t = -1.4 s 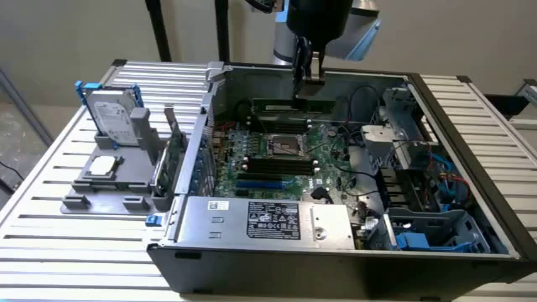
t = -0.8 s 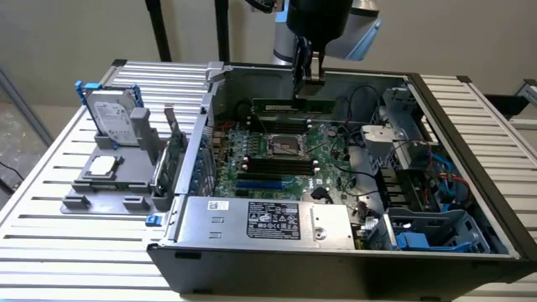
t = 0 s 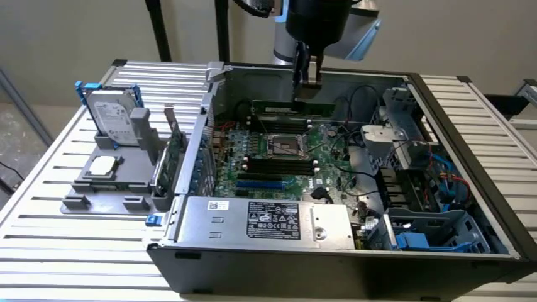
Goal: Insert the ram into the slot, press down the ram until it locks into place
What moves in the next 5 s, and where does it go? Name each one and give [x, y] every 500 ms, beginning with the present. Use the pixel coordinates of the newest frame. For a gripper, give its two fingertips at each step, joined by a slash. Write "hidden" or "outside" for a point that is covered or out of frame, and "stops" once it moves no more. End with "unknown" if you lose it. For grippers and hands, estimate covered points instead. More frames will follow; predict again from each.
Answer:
green RAM stick: [293, 109] [292, 113] [291, 117] [291, 122] [290, 126] [289, 131] [288, 135] [287, 139] [287, 142] [285, 145] [284, 149]
gripper: [297, 107]/[297, 108] [296, 112]/[296, 113] [294, 116]/[294, 117] [293, 121]/[293, 122] [292, 126]/[292, 127] [291, 130]/[292, 132] [291, 135]/[291, 136] [290, 139]/[290, 140] [289, 142]/[289, 143] [287, 146]/[287, 147] [286, 149]/[286, 150]

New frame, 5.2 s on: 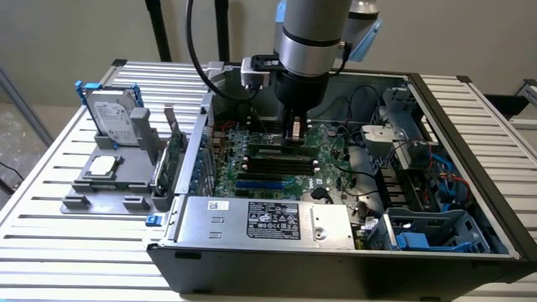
green RAM stick: [284, 151] [283, 154] [283, 157] [282, 158] stops
gripper: [286, 150]/[286, 152] [285, 154]/[285, 155] [285, 157]/[285, 158] [284, 158]/[284, 159] [284, 159]/[284, 160] stops

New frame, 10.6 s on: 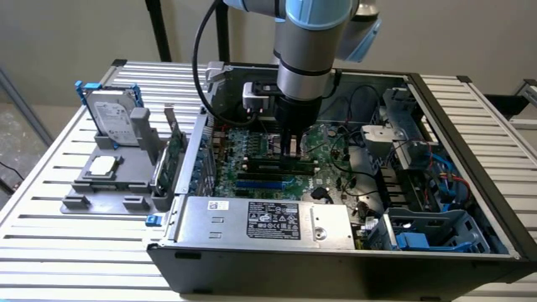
gripper: [283, 163]/[283, 168] [283, 162]/[284, 168] [284, 159]/[284, 165] [284, 155]/[284, 162] [284, 154]/[284, 157] [284, 155]/[284, 156] [284, 155]/[284, 156] [284, 155]/[284, 156] [284, 156]/[284, 156] [284, 158]/[284, 158] [282, 160]/[282, 160]

